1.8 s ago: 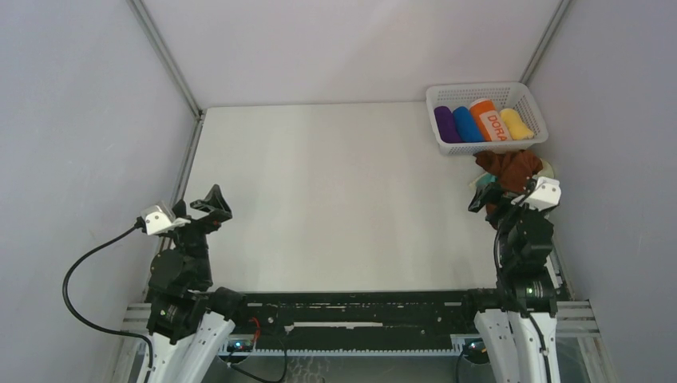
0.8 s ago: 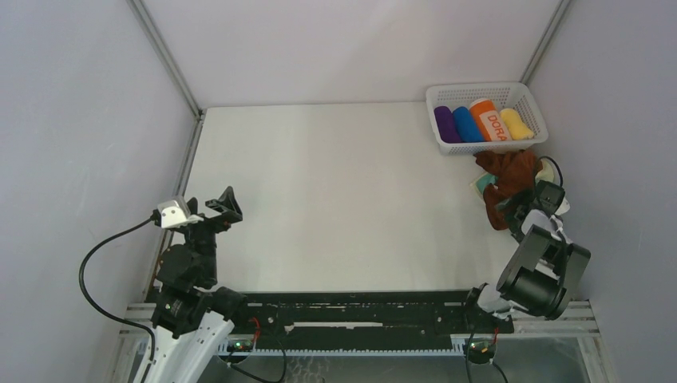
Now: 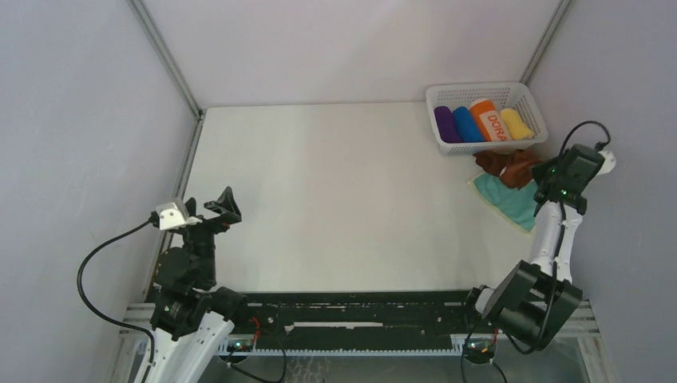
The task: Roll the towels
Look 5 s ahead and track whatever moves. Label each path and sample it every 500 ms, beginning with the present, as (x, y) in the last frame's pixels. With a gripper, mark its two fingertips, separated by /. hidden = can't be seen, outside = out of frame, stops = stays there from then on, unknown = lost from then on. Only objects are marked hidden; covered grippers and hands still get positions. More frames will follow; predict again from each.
brown towel: (512, 167) (513, 137) (378, 140) (329, 189) (339, 205) stops
robot's left gripper: (195, 196)/(228, 186) (193, 196)/(226, 186) (194, 196)/(227, 186) (201, 196)/(234, 187) (222, 195)/(255, 189) (258, 201)/(288, 196) (268, 205)/(294, 196) (278, 211)/(302, 201) stops
robot's right gripper: (538, 166)/(538, 167) (545, 95)/(545, 95) (383, 79)/(384, 79) (369, 130)/(372, 130) (412, 194)/(427, 195) (368, 216)/(382, 211) (356, 225)/(365, 220) (357, 225)/(365, 221) (360, 225)/(368, 219) stops

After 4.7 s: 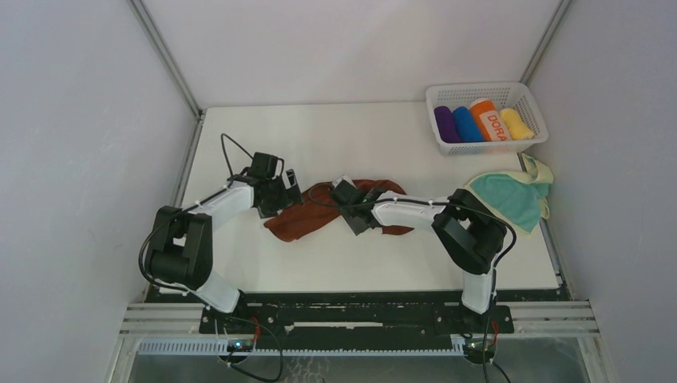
brown towel: (341, 206) (341, 206) (340, 206) (340, 206) (325, 199) (289, 186) (257, 205) (257, 205) (258, 205) (320, 222) (327, 224)
robot's left gripper: (278, 213)/(303, 203) (279, 217)/(303, 208) (275, 216)/(298, 207) (282, 208)/(296, 203) (259, 177)/(260, 177) (213, 130)/(214, 130) (213, 182)/(234, 174) (263, 193)/(287, 191) (289, 213)/(310, 209) (347, 232)/(367, 232) (322, 196)/(342, 193)
robot's right gripper: (360, 225)/(367, 221) (369, 220)/(369, 220) (392, 192)/(393, 192) (397, 198)/(397, 198) (420, 177)/(420, 177) (451, 122)/(452, 122) (405, 193)/(408, 193) (390, 211)/(401, 208) (389, 216)/(406, 211) (392, 214)/(410, 209) (389, 225)/(404, 222)

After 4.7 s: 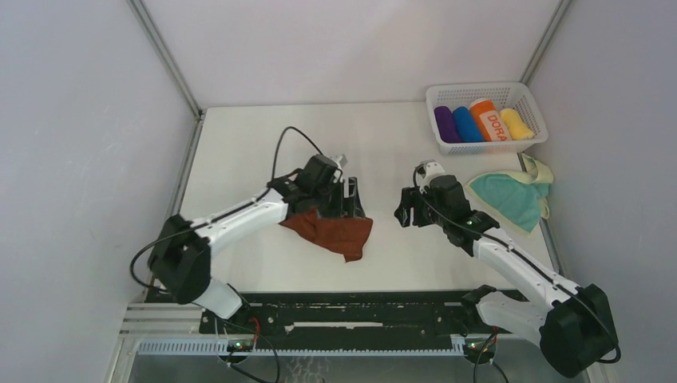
robot's left gripper: (342, 215)/(363, 214) (305, 201)/(324, 195) (296, 203)/(314, 196) (295, 208)/(313, 201) (297, 207)/(314, 200) (307, 215)/(320, 210) (319, 215)/(330, 210) (327, 218)/(336, 214) (333, 209)/(340, 206) (326, 214)/(336, 210) (323, 212)/(333, 208)
robot's right gripper: (395, 214)/(413, 210) (376, 222)/(389, 219) (364, 223)/(374, 219) (367, 223)/(375, 219) (367, 223)/(369, 222) stops

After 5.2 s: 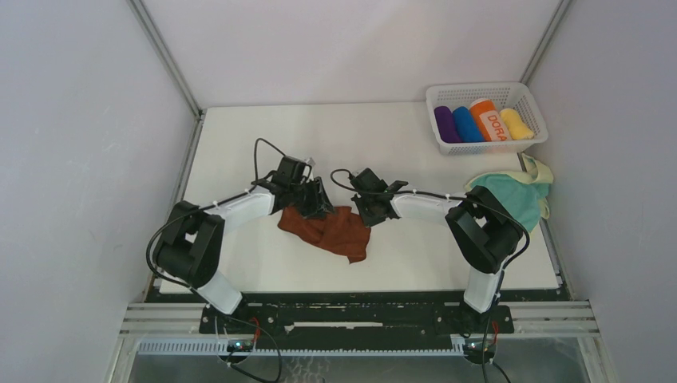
brown towel: (329, 229) (328, 228) (328, 227) (328, 227) (328, 227) (337, 227) (334, 179) (310, 181) (324, 218) (338, 217) (340, 211)
robot's left gripper: (327, 215)/(335, 212) (335, 210)/(341, 207) (337, 211)/(343, 208) (338, 212)/(341, 211) (341, 205)/(343, 205) (332, 199)/(332, 199) (254, 136)/(254, 136) (153, 161)/(153, 161) (210, 171)/(210, 171) (244, 177)/(244, 177) (242, 168)/(247, 166)
robot's right gripper: (367, 224)/(367, 224) (367, 224)/(367, 224) (367, 224)/(367, 224) (367, 224)/(367, 224) (369, 225)/(369, 225) (380, 225)/(380, 225) (416, 168)/(417, 168) (460, 153)/(461, 153) (445, 176)/(446, 176) (436, 184)/(436, 184) (433, 159)/(438, 158)

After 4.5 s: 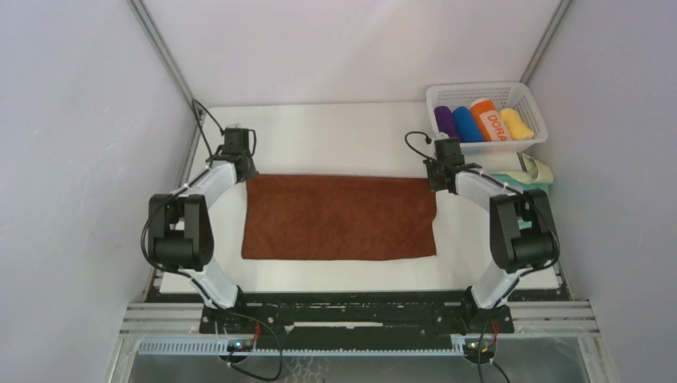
robot's left gripper: (244, 175)/(244, 175) (241, 167)/(247, 165) (232, 171)/(250, 163) (256, 229)/(271, 218) (255, 237)/(270, 226) (247, 249)/(263, 236) (235, 202)/(257, 192) (238, 174)/(259, 175) (250, 180)/(265, 182) (256, 179)/(262, 179) (258, 180)/(258, 180)
robot's right gripper: (436, 183)/(436, 183) (433, 158)/(439, 157) (433, 169)/(447, 170) (418, 215)/(430, 220) (419, 225)/(430, 233) (427, 237)/(439, 246) (428, 207)/(444, 211) (426, 189)/(440, 186) (417, 193)/(429, 187) (417, 193)/(428, 187) (426, 176)/(437, 169)

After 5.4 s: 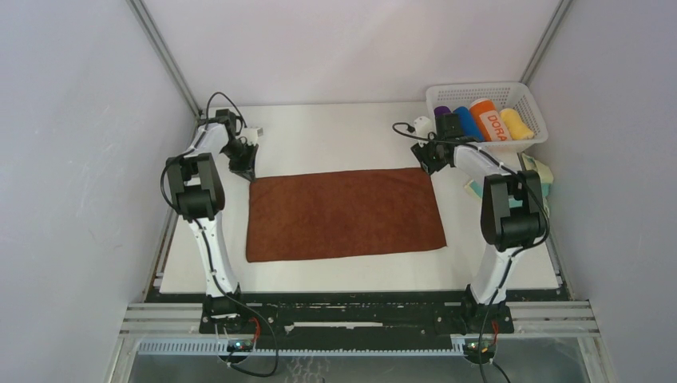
robot's left gripper: (254, 181)/(254, 181) (253, 181)/(253, 181) (253, 180)/(253, 180) (252, 180)/(252, 180) (241, 165)/(241, 165) (234, 174)/(234, 174) (227, 192)/(227, 192) (230, 217)/(230, 217) (235, 230)/(235, 230) stops
robot's right gripper: (425, 169)/(433, 163) (425, 169)/(430, 165) (425, 171)/(429, 167) (426, 169)/(426, 169) (431, 167)/(431, 167) (435, 164)/(436, 164) (435, 181)/(435, 181) (439, 199)/(439, 198) (439, 214)/(439, 214) (439, 209)/(439, 209) (438, 219)/(438, 219)

